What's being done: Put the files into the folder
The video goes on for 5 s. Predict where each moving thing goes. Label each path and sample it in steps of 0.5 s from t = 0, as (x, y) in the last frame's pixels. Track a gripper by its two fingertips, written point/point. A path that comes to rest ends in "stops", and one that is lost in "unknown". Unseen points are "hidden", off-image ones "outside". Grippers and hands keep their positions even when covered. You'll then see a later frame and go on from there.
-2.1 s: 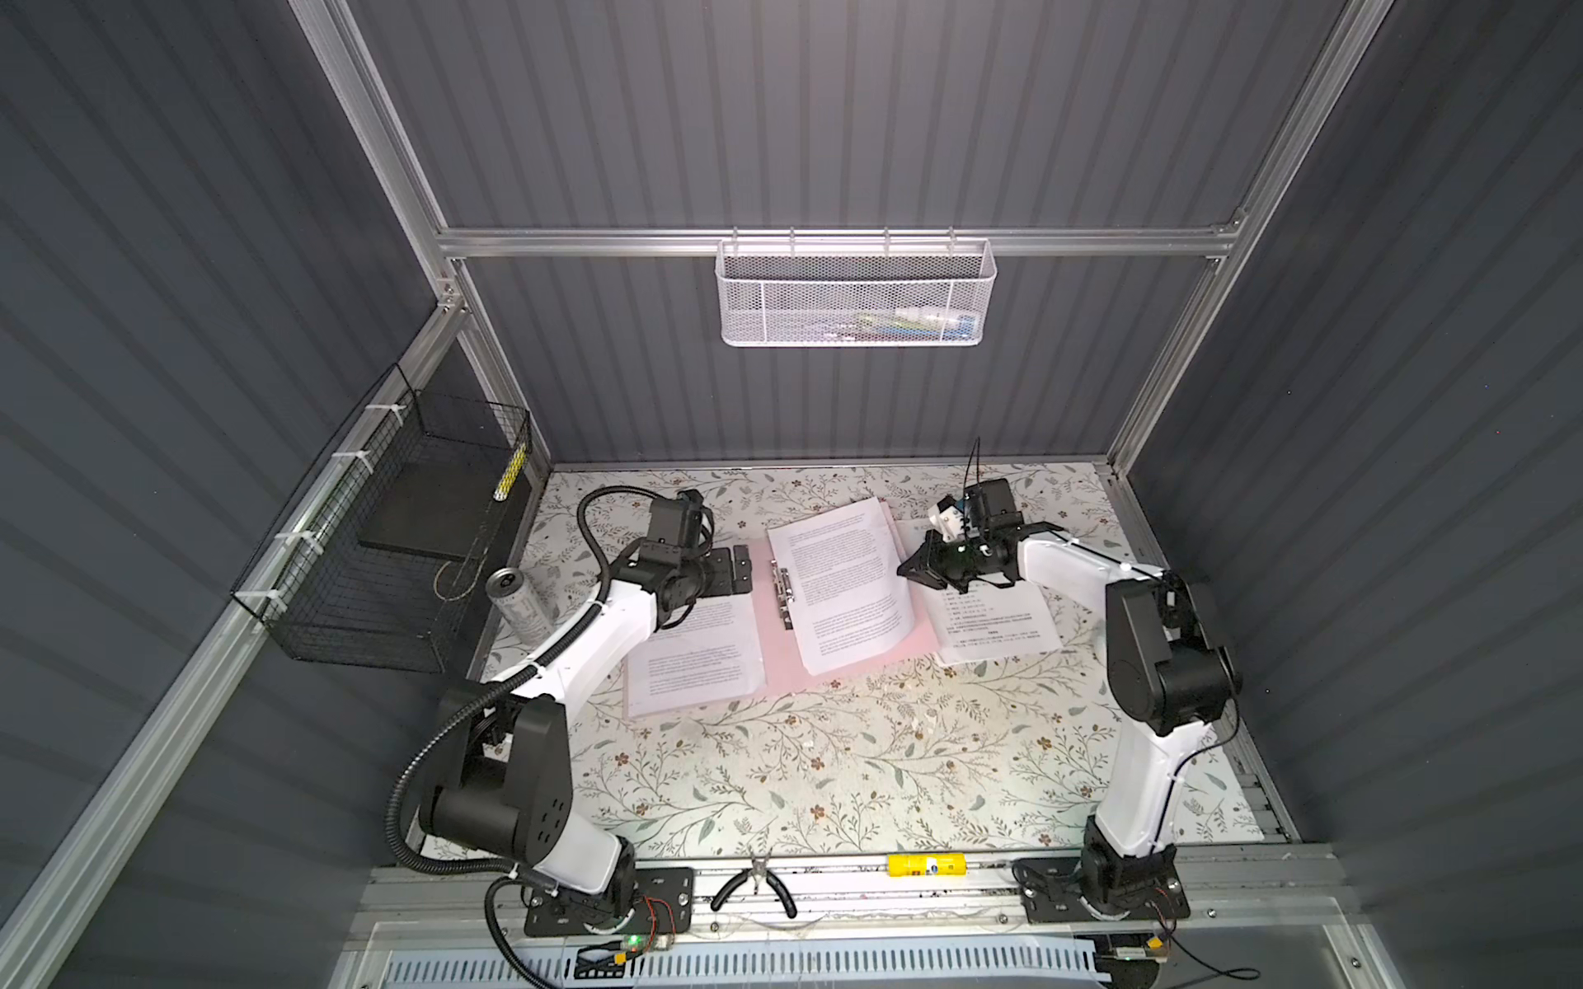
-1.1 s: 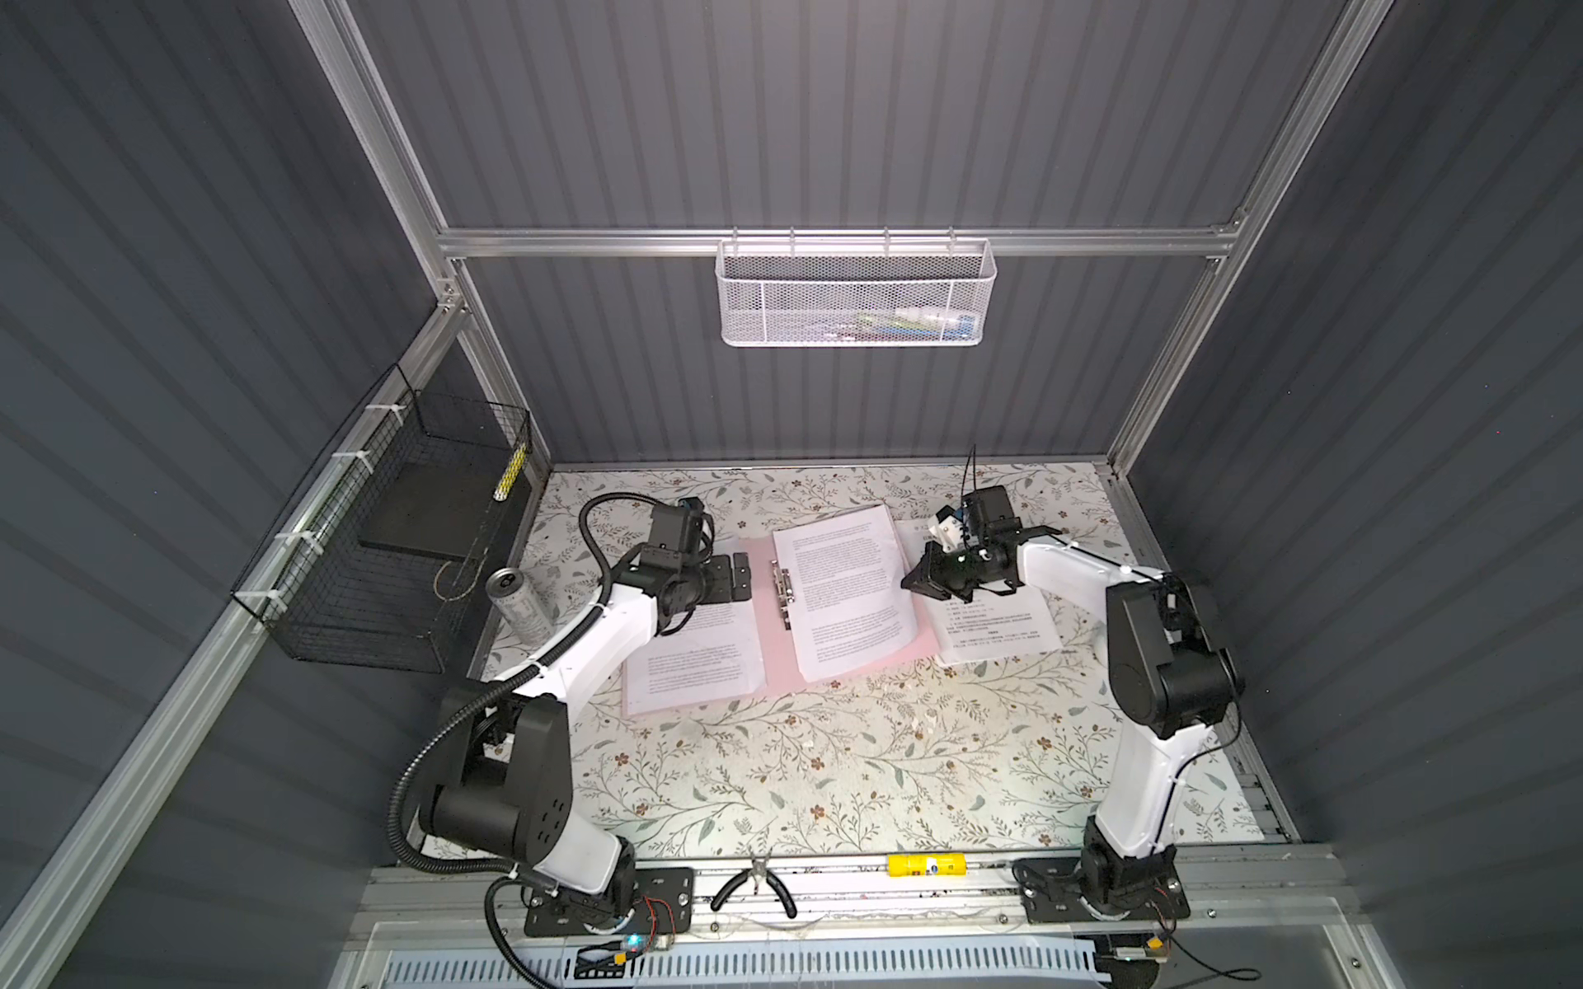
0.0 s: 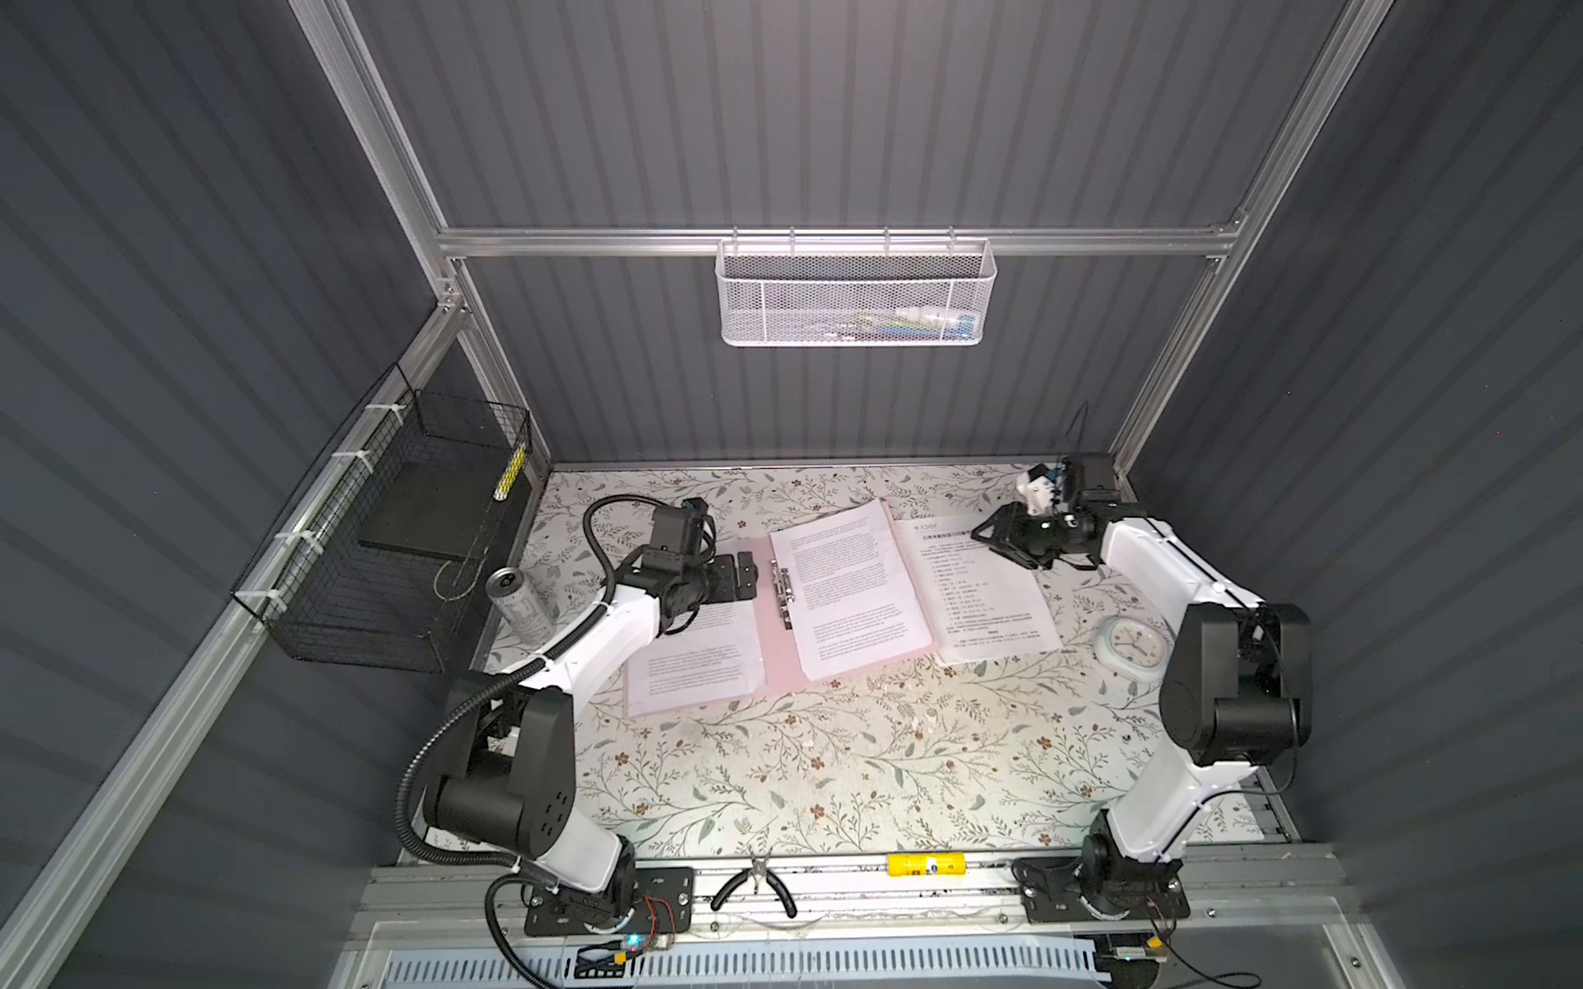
white sheet with bold heading: (977, 586) (977, 586) (977, 586) (977, 586) (977, 586) (975, 588) (972, 588) (973, 585) (980, 573) (966, 528) (918, 486)
robot's left gripper: (701, 579)/(756, 573) (738, 589)/(789, 584) (778, 573)/(829, 572) (835, 563)/(885, 567) (928, 554)/(973, 559) (928, 573)/(972, 574) (928, 575)/(971, 576) (925, 572)/(967, 573) (912, 567)/(955, 568) (880, 509)/(931, 519) (752, 556)/(812, 564)
robot's right gripper: (972, 535)/(989, 547) (990, 543)/(1004, 556) (1030, 538)/(1044, 553) (1022, 563)/(1038, 578) (1020, 564)/(1035, 579) (1013, 564)/(1026, 580) (1008, 567)/(1020, 583) (998, 569)/(1004, 578) (1013, 555)/(1013, 556) (1019, 504)/(1020, 505) (932, 463)/(932, 463)

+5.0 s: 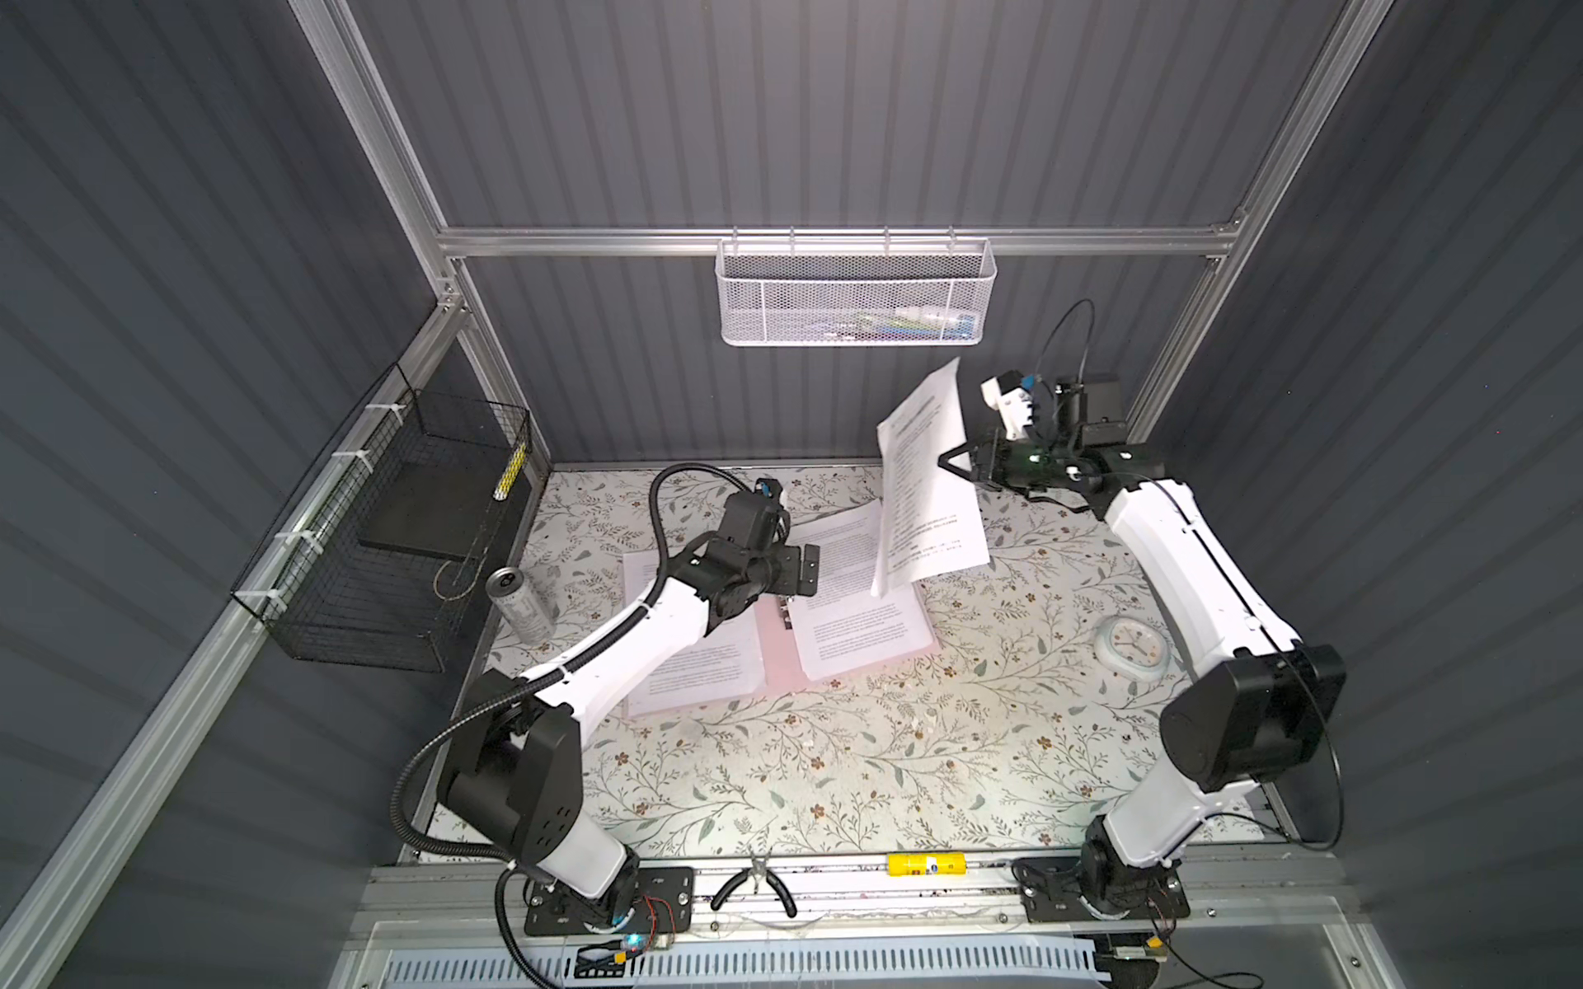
white sheet with bold heading: (925, 485) (874, 525) (866, 561) (853, 575) (851, 582) (848, 587) (847, 591) stops
robot's left gripper: (758, 555)/(818, 563) (714, 550)/(777, 554) (721, 555)/(783, 559) (725, 559)/(786, 564) (726, 560)/(787, 564) (726, 561)/(787, 565) (727, 562)/(788, 566) (726, 564)/(787, 568) (712, 564)/(772, 565) (727, 581)/(779, 579) (762, 559)/(802, 556)
robot's right gripper: (941, 462)/(941, 462) (889, 495)/(889, 496) (884, 538)/(884, 539) (879, 545)/(879, 545) (874, 551)/(875, 552) (873, 561)/(874, 561) (874, 565)/(877, 567) (884, 557)/(904, 567) (907, 561)/(927, 570) (859, 557)/(865, 560) (838, 561)/(843, 565)

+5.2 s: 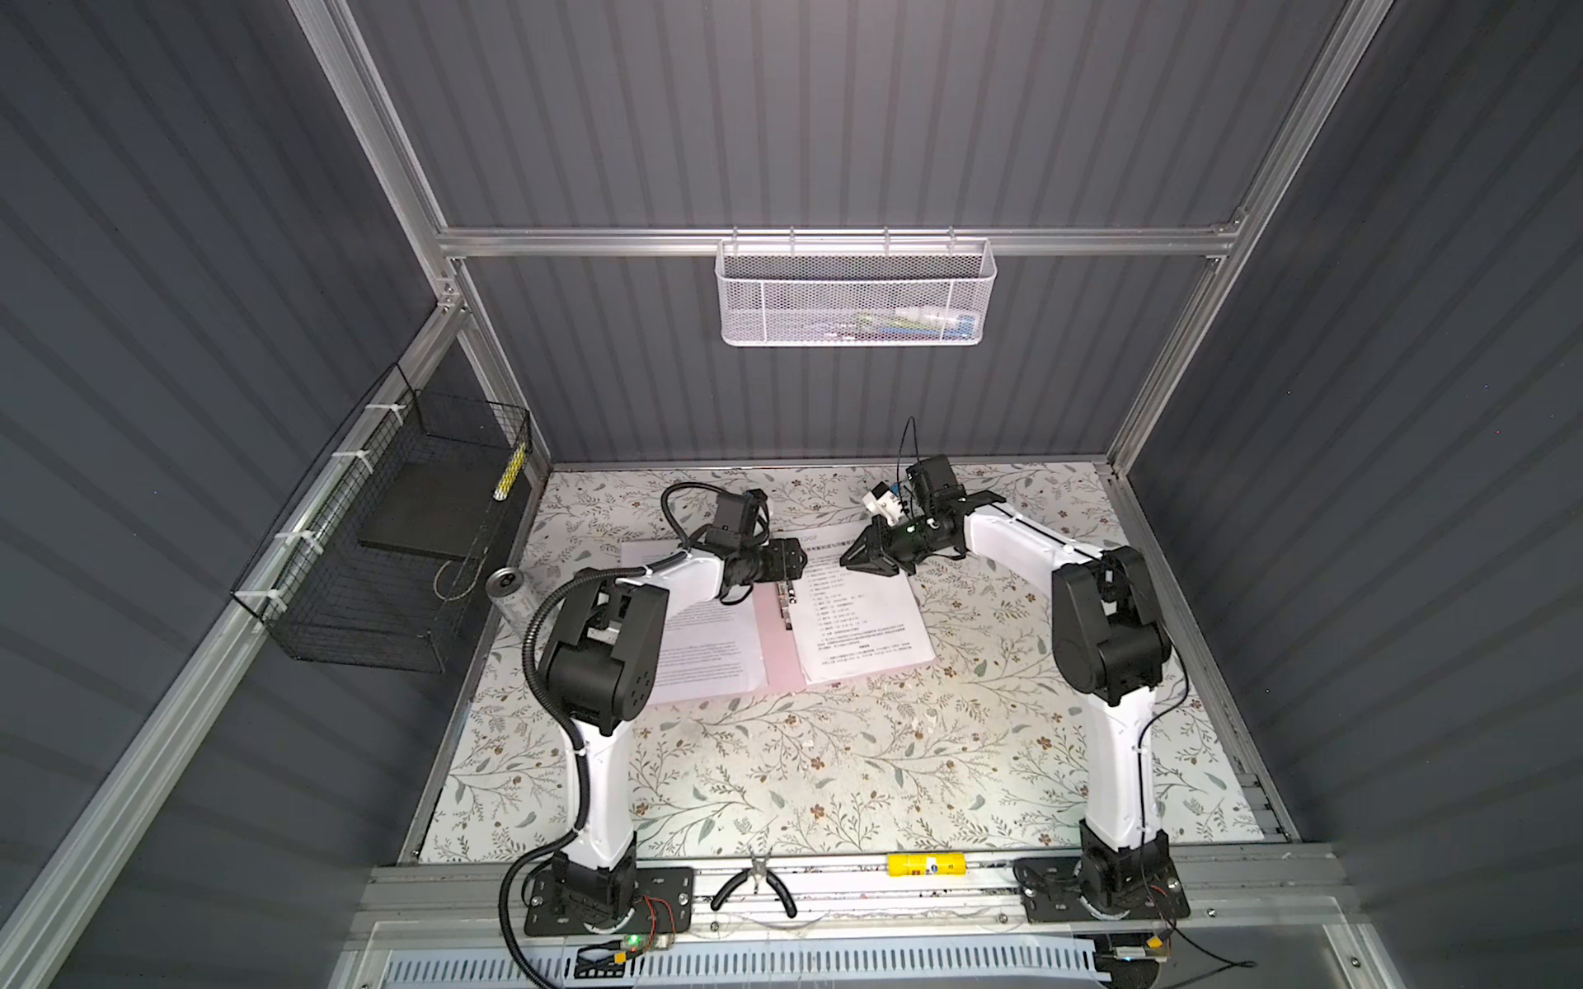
robot's right gripper: (840, 562)/(846, 566) (844, 559)/(850, 563) (845, 566)/(851, 571) (846, 567)/(852, 572) (846, 568)/(852, 573) (861, 564)/(867, 568) (882, 557)/(889, 562) (909, 554)/(919, 560) (904, 575)/(914, 581) (898, 586)/(906, 590) (893, 590)/(903, 595)

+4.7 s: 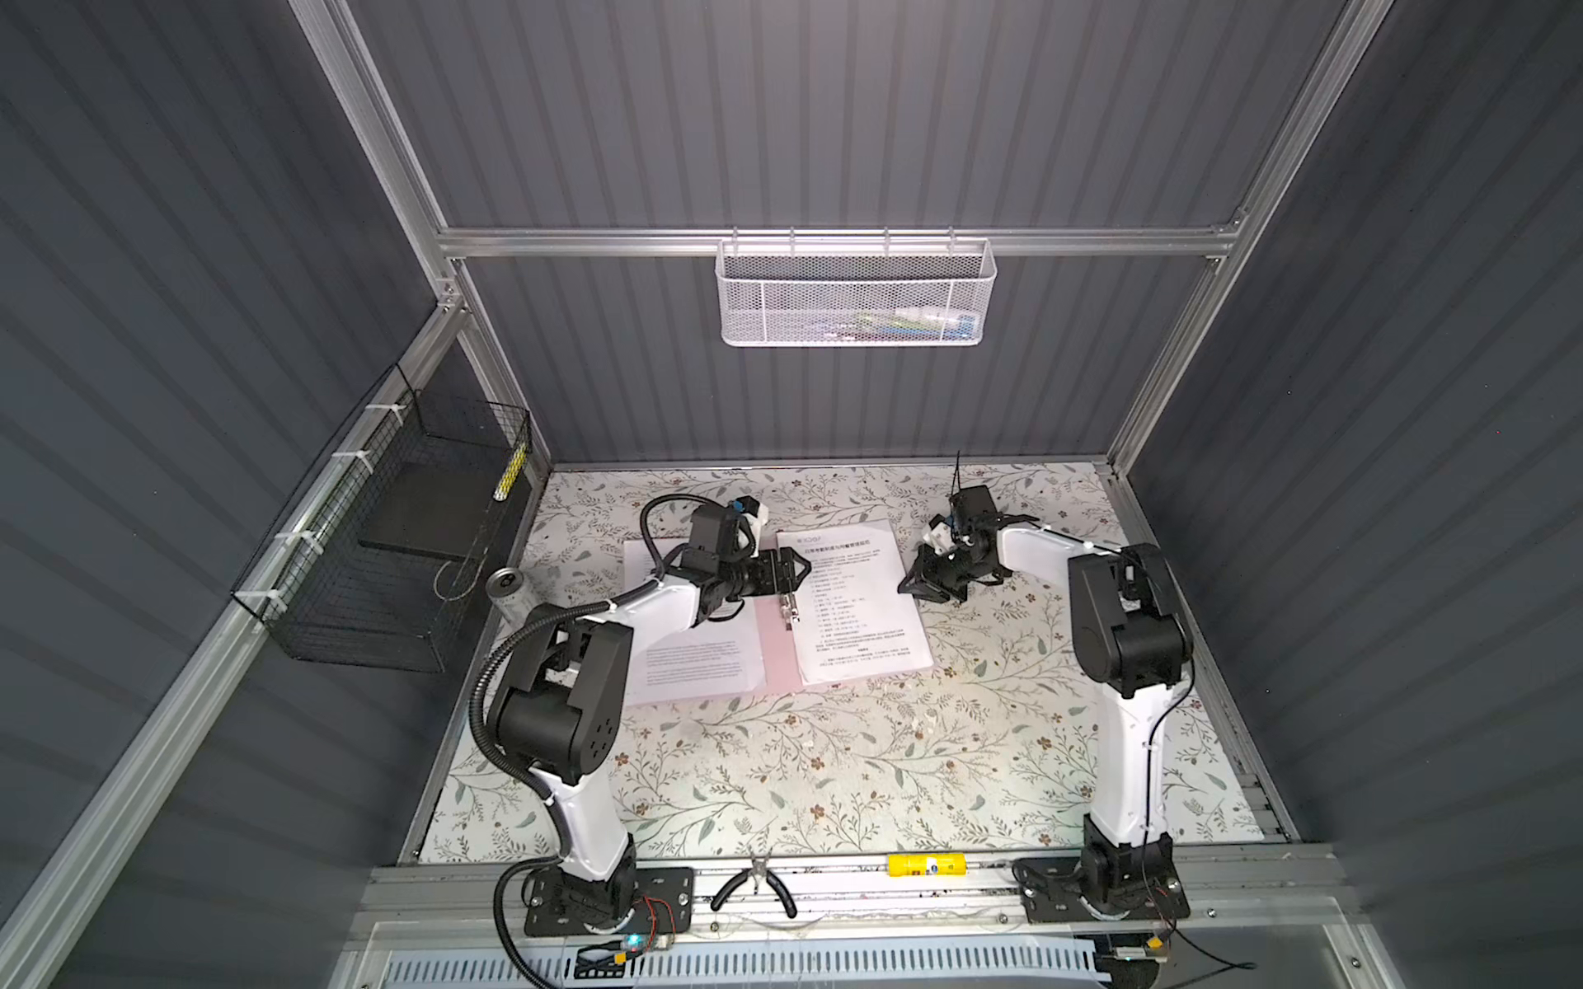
robot's left gripper: (774, 572)/(811, 567) (772, 577)/(810, 572) (757, 580)/(796, 575) (732, 636)/(771, 632) stops
robot's right gripper: (898, 590)/(905, 594) (893, 587)/(908, 595) (897, 559)/(905, 564) (803, 577)/(811, 581) (778, 608)/(788, 613) (775, 601)/(784, 605) (776, 605)/(783, 609) (777, 607)/(782, 610) (778, 609)/(781, 611) (782, 615)/(785, 616) (790, 620)/(793, 621)

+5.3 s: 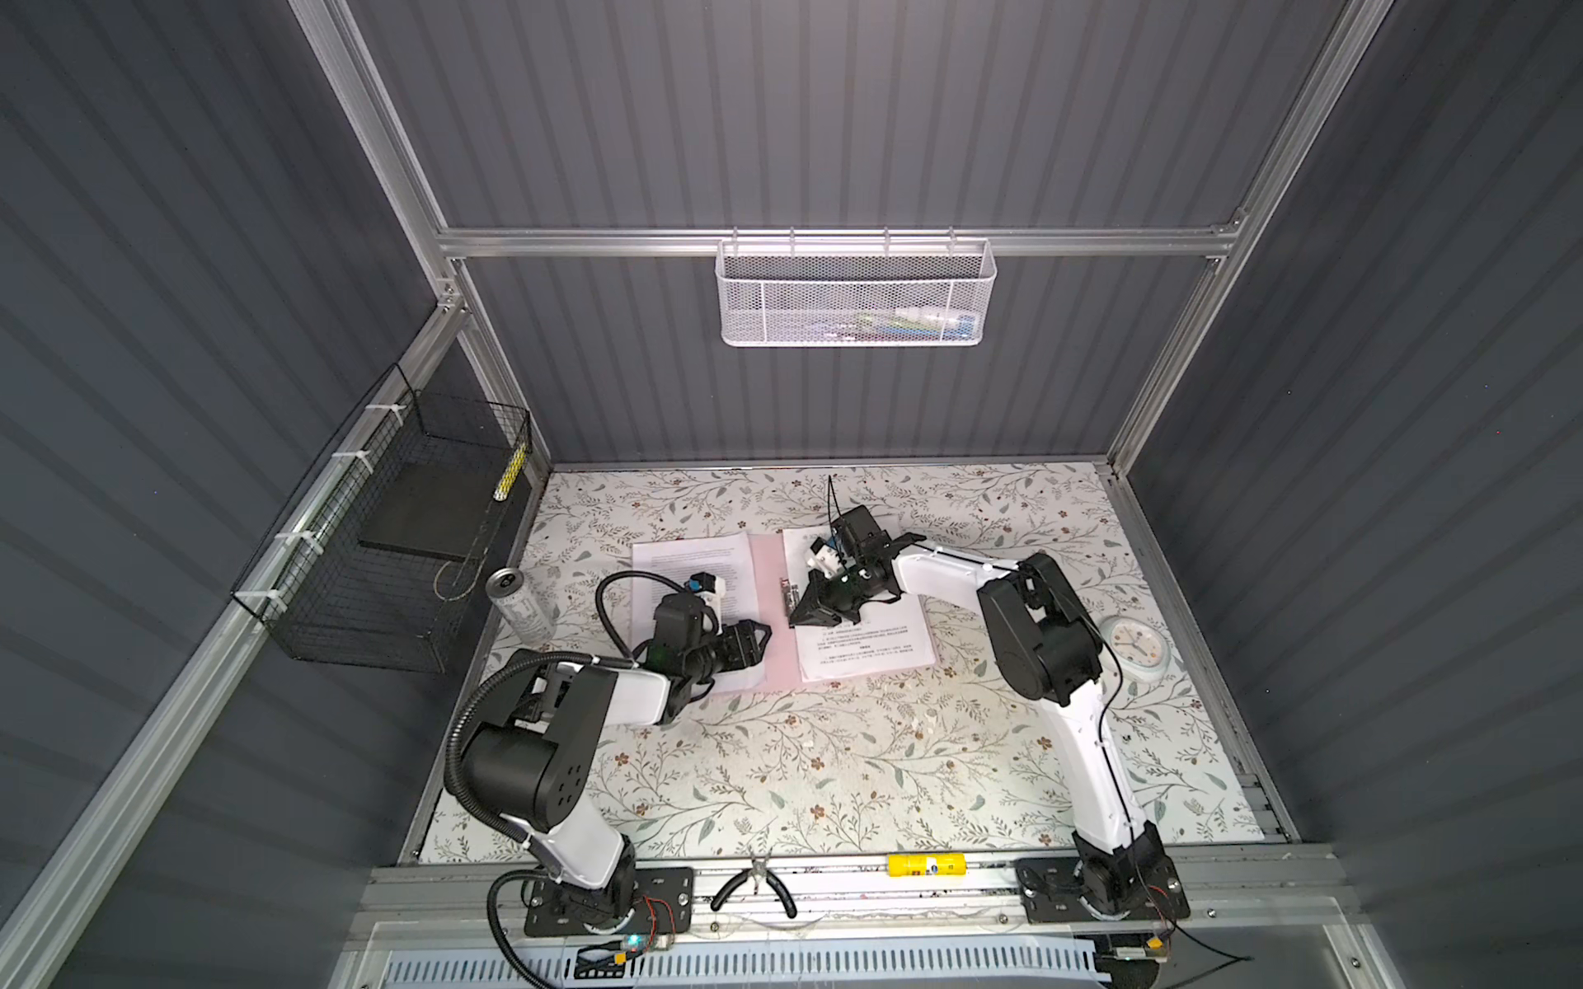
pink folder: (779, 608) (779, 608) (777, 606) (788, 606) (810, 606) (819, 606) (819, 606) (819, 606) (827, 601) (836, 596) (849, 591)
white sheet with bold heading: (856, 598) (856, 598) (853, 598) (865, 600) (888, 599) (898, 598) (898, 598) (898, 598) (908, 602) stops
robot's left gripper: (737, 638)/(768, 631) (737, 636)/(768, 630) (735, 634)/(767, 628) (735, 632)/(772, 624) (700, 623)/(750, 614) (647, 629)/(698, 610) (662, 646)/(699, 619) (679, 639)/(707, 616) (691, 607)/(710, 587) (705, 595)/(722, 577) (738, 566)/(762, 555)
robot's right gripper: (793, 623)/(795, 624) (791, 623)/(792, 624) (784, 621)/(786, 622) (791, 623)/(792, 624) (829, 618)/(836, 623) (829, 617)/(837, 623) (829, 617)/(836, 623) (829, 617)/(836, 623) (837, 611)/(847, 620) (903, 567)/(919, 582) (962, 594)/(983, 614)

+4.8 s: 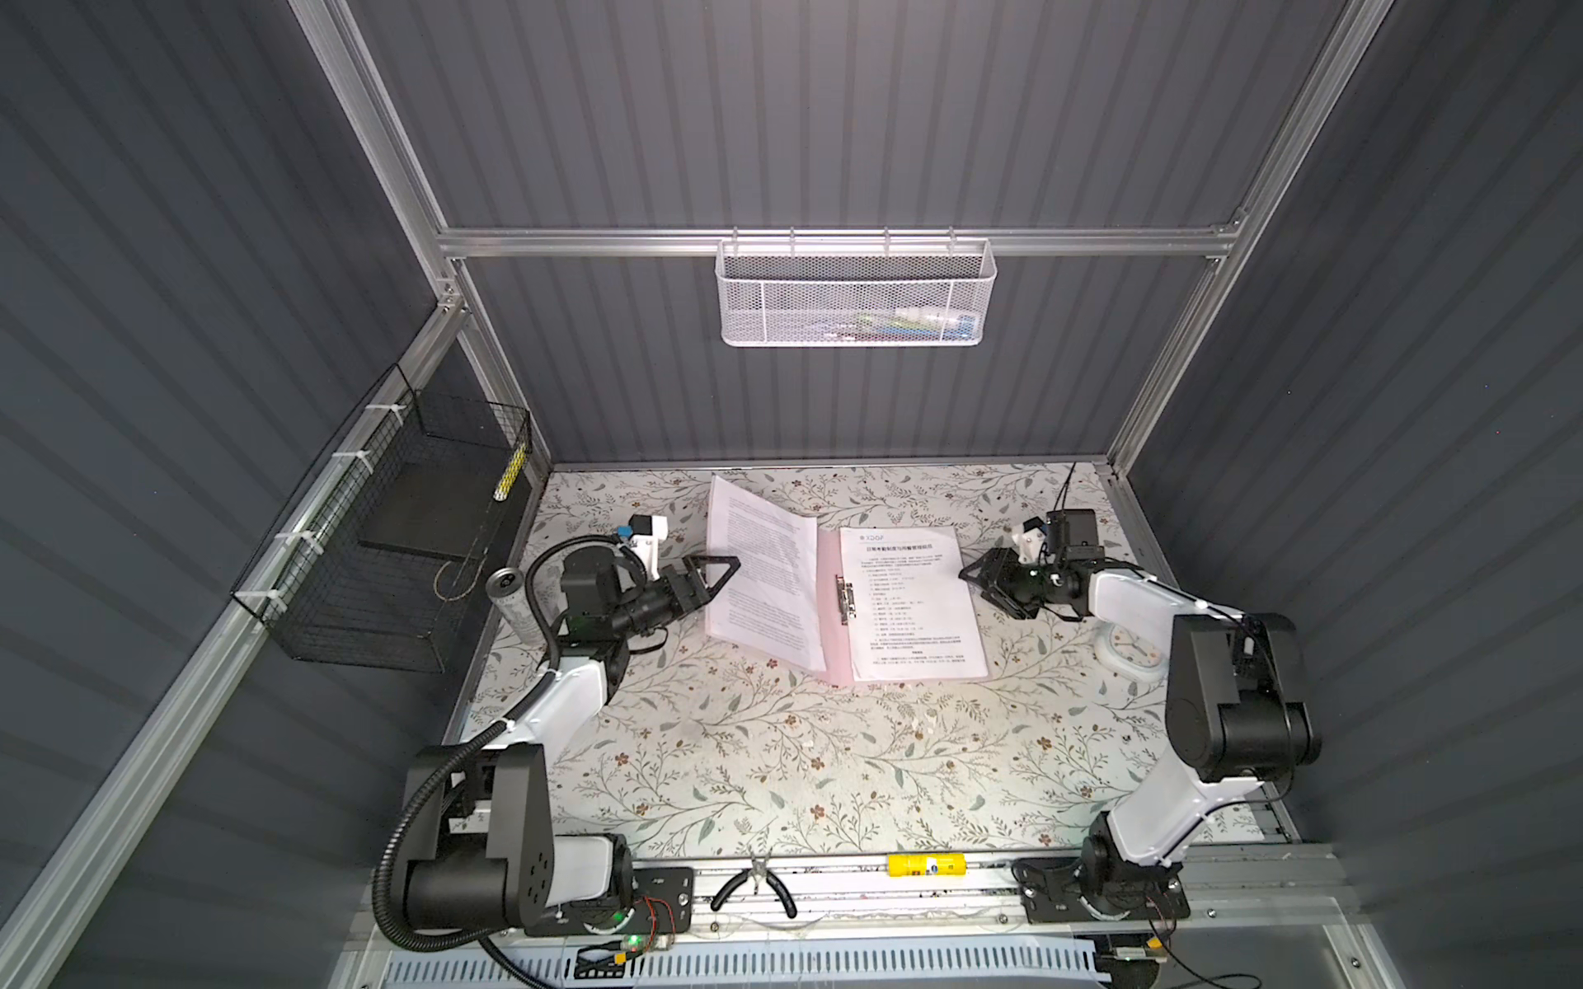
pink folder: (841, 593) (859, 588) (885, 584) (909, 588) (920, 592) (923, 599) (917, 600) (889, 598) (861, 593) stops
robot's left gripper: (718, 577)/(740, 563) (762, 551)/(787, 543) (831, 529)/(857, 523) (906, 545)/(932, 541) (887, 566)/(923, 562) (879, 586)/(916, 586) (858, 583)/(897, 583) (786, 551)/(829, 548) (767, 578)/(813, 575) (713, 576)/(768, 569) (609, 599)/(670, 589)
robot's right gripper: (960, 575)/(981, 594) (960, 603)/(980, 624) (958, 601)/(974, 623) (989, 604)/(1002, 630) (1019, 580)/(1037, 605) (1009, 572)/(1028, 597) (968, 575)/(988, 597) (920, 575)/(941, 593) (885, 571)/(908, 586) (931, 534)/(962, 550) (958, 542)/(1003, 559)

